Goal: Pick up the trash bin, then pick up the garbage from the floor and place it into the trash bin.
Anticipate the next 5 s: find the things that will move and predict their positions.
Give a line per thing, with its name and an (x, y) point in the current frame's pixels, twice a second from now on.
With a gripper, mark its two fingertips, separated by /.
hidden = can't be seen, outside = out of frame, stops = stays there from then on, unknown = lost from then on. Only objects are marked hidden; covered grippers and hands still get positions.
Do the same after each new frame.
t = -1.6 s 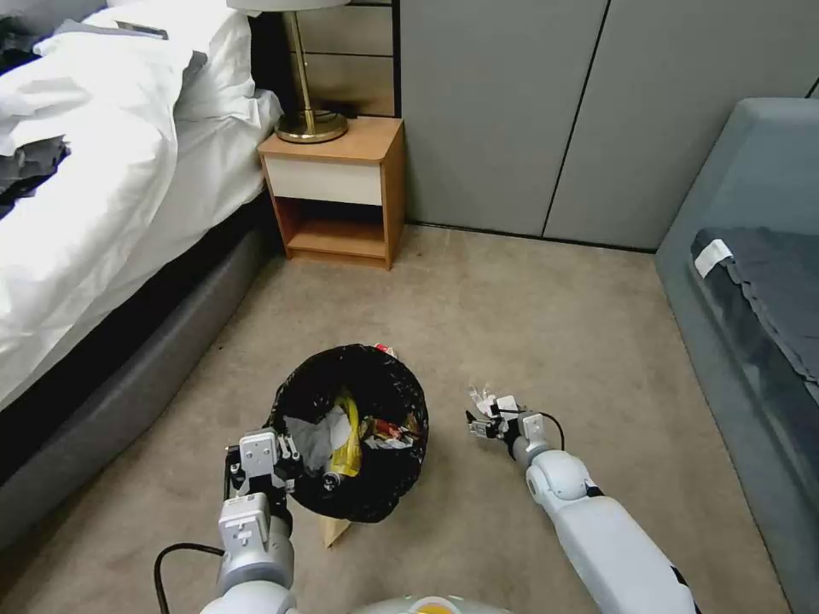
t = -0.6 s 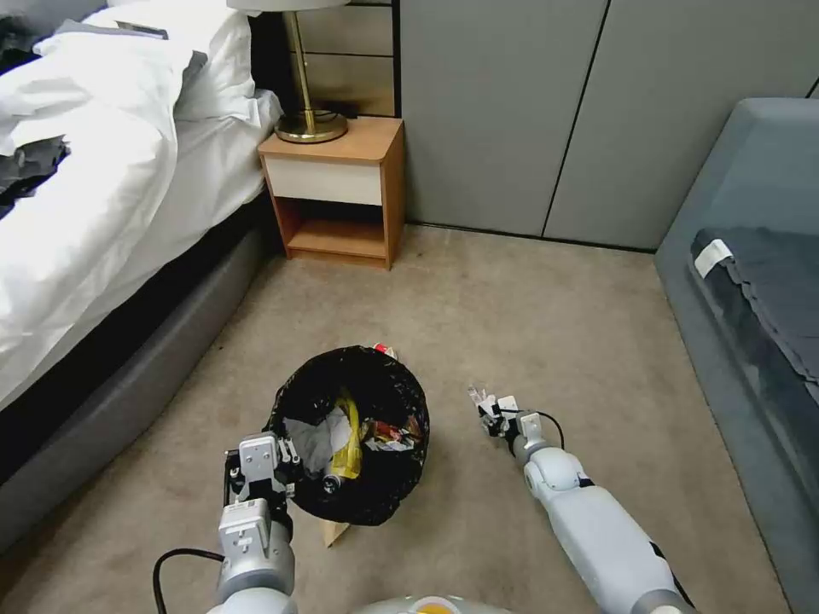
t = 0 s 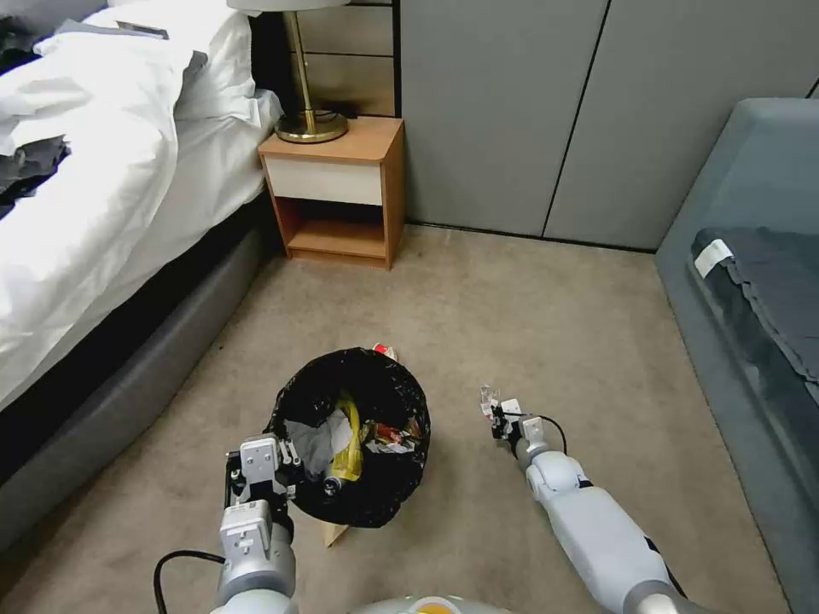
crumpled clear plastic wrapper: (489, 402) (436, 413) (384, 424) (343, 432) (347, 433) (351, 436) stops
red and white paper carton: (380, 363) hidden hidden hidden hidden hidden (380, 363) (386, 363) (407, 363) (426, 364) (430, 365)
brown paper bag: (356, 507) (356, 507) (356, 507) (356, 507) (356, 507) (356, 507) (356, 507) (360, 504) (377, 497) (396, 491) (399, 490)
robot's right gripper: (493, 407)/(493, 407) (484, 376)/(484, 377) (383, 341)/(383, 342) (356, 456)/(356, 456) (373, 436)/(363, 450) (383, 395)/(351, 441) (475, 301)/(407, 339) (521, 319)/(454, 344) (521, 317)/(454, 342) (520, 314)/(454, 337) (528, 309)/(461, 329)

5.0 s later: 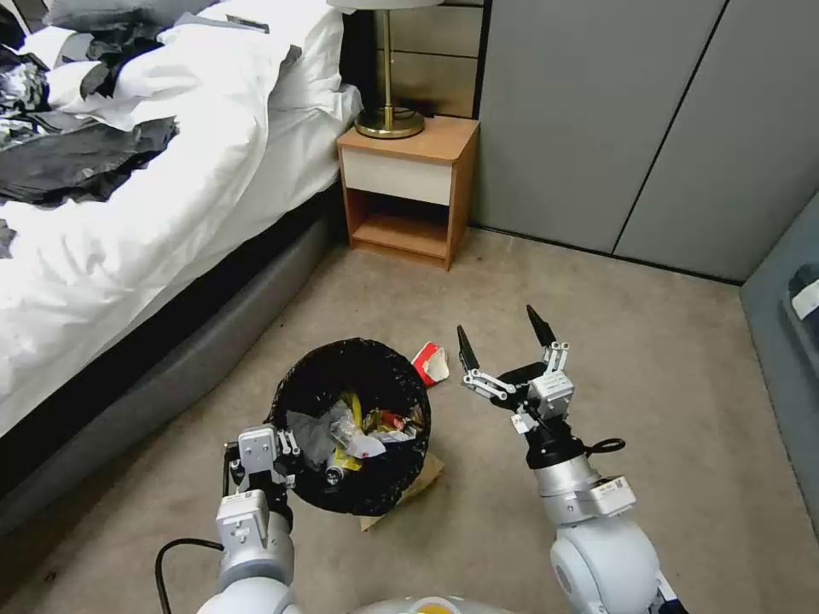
trash bin with black liner: (349, 427) (349, 426) (349, 425) (349, 423) (347, 422) (345, 421) (342, 419) (338, 416) stops
crumpled clear plastic wrapper: (356, 435) (356, 434) (356, 433) (356, 432) (354, 431) (353, 430) (351, 428) (347, 425) stops
red and white paper carton: (430, 365) (430, 365) (430, 365) (430, 365) (430, 381) (431, 397) (431, 411) stops
brown paper bag: (399, 490) (399, 491) (399, 492) (399, 494) (398, 518) (397, 543) (397, 563) stops
robot's left gripper: (275, 409)/(277, 409) (273, 407)/(274, 406) (272, 404)/(274, 404) (273, 406)/(275, 406) (274, 408)/(276, 408) (273, 408)/(275, 407) (263, 404)/(265, 403) stops
robot's right gripper: (528, 309)/(461, 329) (529, 309)/(463, 329) (535, 306)/(468, 324) (538, 310)/(472, 326) (538, 311)/(471, 328) (537, 299)/(469, 319) (508, 306)/(451, 316) (458, 357)/(416, 363) (468, 392)/(430, 400) (470, 398)/(433, 403) (459, 399)/(437, 402)

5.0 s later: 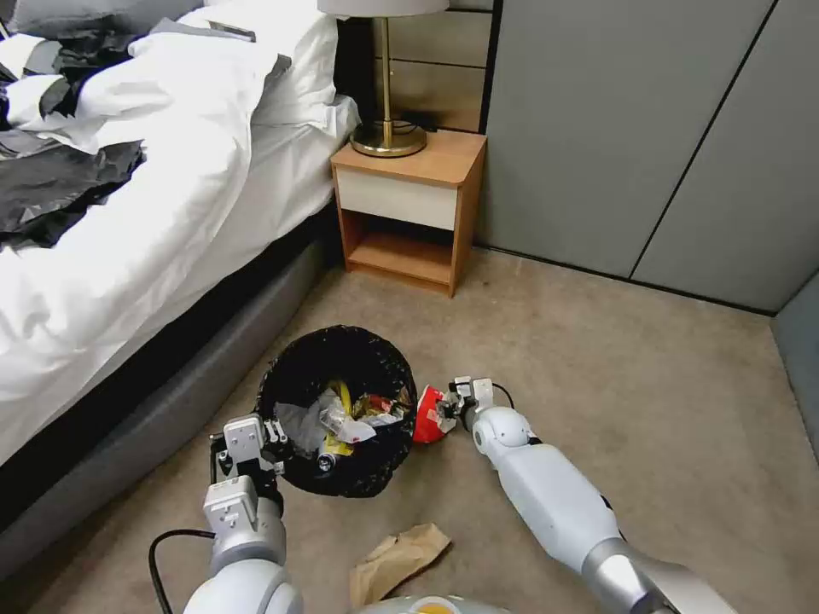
red and white paper carton: (434, 414) (446, 411) (458, 408) (401, 343) (339, 366) (346, 403) stops
brown paper bag: (397, 563) (397, 563) (397, 563) (397, 563) (397, 563) (397, 563) (397, 563) (397, 563) (397, 563) (397, 563) (414, 563)
robot's right gripper: (459, 399)/(437, 402) (456, 400)/(454, 400) (467, 389)/(467, 389) (436, 243)/(435, 243) (345, 331)/(344, 331) (353, 365)/(353, 366) (369, 357)/(344, 375) (379, 336)/(326, 377) (511, 269)/(439, 292) (528, 307)/(460, 324) (526, 306)/(460, 321)

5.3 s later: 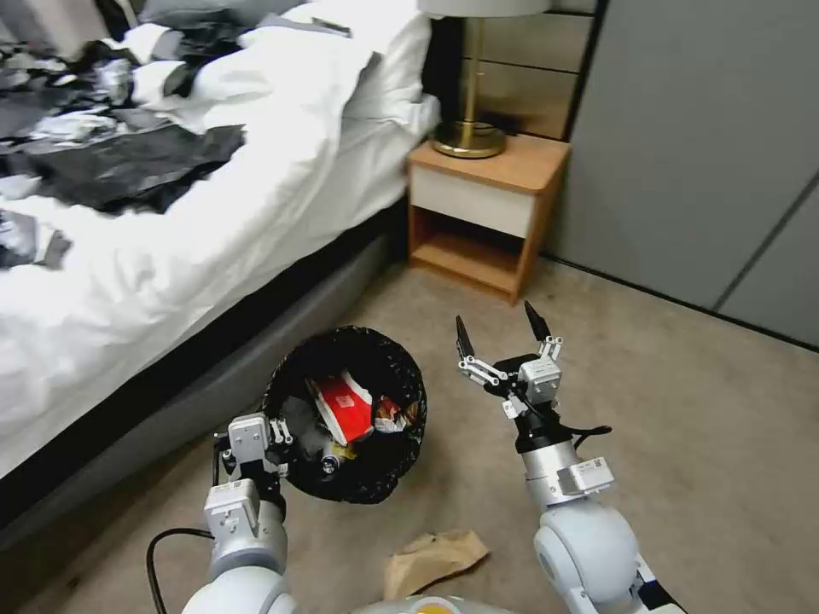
brown paper bag: (433, 563) (454, 563) (476, 563) (472, 502) (468, 454) (468, 455) (468, 455) (468, 455) (468, 455) (467, 454) (464, 444)
robot's right gripper: (525, 305)/(459, 320) (526, 306)/(460, 321) (530, 306)/(464, 319) (529, 307)/(463, 320) (529, 305)/(464, 318) (519, 308)/(463, 327) (480, 389)/(460, 435) (472, 418)/(456, 462) (466, 430)/(449, 471) (467, 438)/(455, 464) (463, 444)/(461, 449)

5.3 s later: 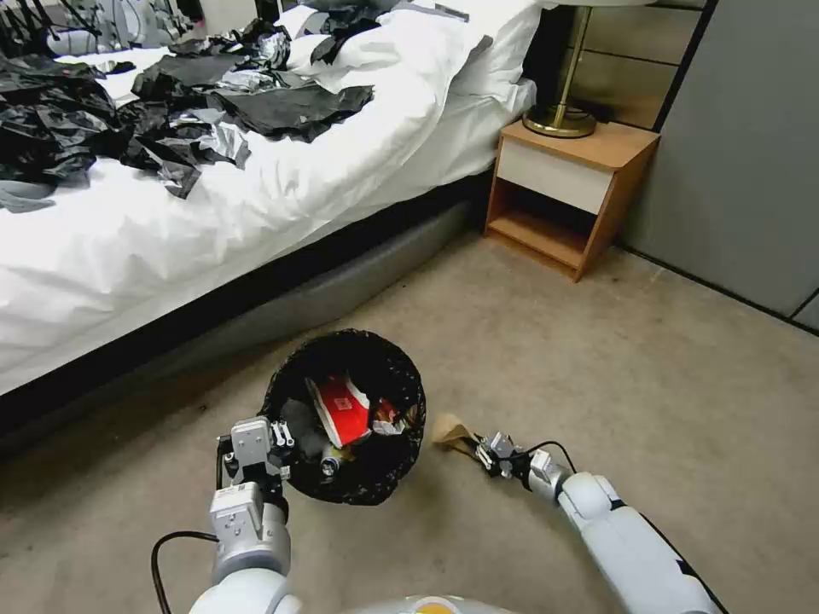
brown paper bag: (462, 437) (453, 330) (379, 328) (350, 406) (358, 406) (355, 425) (344, 444) (342, 445) (339, 443) stops
robot's right gripper: (462, 433)/(462, 433) (456, 323)/(456, 323) (368, 356)/(368, 356) (361, 415)/(361, 415) (372, 392)/(356, 414) (390, 373)/(351, 426) (410, 330)/(355, 387) (527, 336)/(459, 351) (531, 336)/(465, 349) (542, 323)/(475, 334) (542, 317)/(475, 329)

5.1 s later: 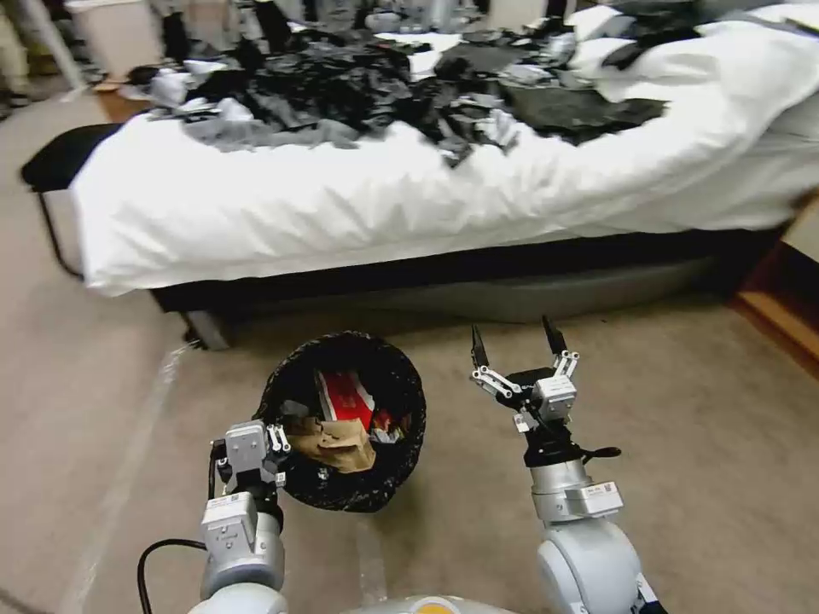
trash bin with black liner: (342, 422) (341, 422) (340, 419) (336, 414) (335, 413) (334, 415) (336, 427) (331, 459) (333, 459) (335, 455) (303, 458)
red and white paper carton: (344, 404) (344, 403) (342, 399) (339, 395) (338, 395) (337, 398) (336, 411) (331, 450) (338, 454) (343, 455) (320, 458)
brown paper bag: (331, 444) (331, 443) (328, 441) (325, 437) (323, 436) (323, 438) (324, 450) (318, 486) (325, 485) (329, 477) (297, 475)
robot's left gripper: (264, 403)/(267, 403) (264, 403)/(266, 403) (261, 401)/(263, 400) (256, 399)/(258, 398) (255, 398)/(257, 397) (255, 400)/(257, 400) (259, 403)/(261, 403) (249, 445)/(251, 445) (263, 447)/(265, 447) (265, 432)/(285, 424) (245, 426)/(297, 405)
robot's right gripper: (543, 317)/(475, 328) (536, 317)/(469, 331) (532, 320)/(465, 336) (526, 322)/(461, 339) (526, 324)/(461, 341) (526, 327)/(461, 346) (524, 326)/(458, 346) (522, 332)/(457, 352) (517, 337)/(452, 359) (511, 345)/(448, 368) (508, 348)/(445, 372)

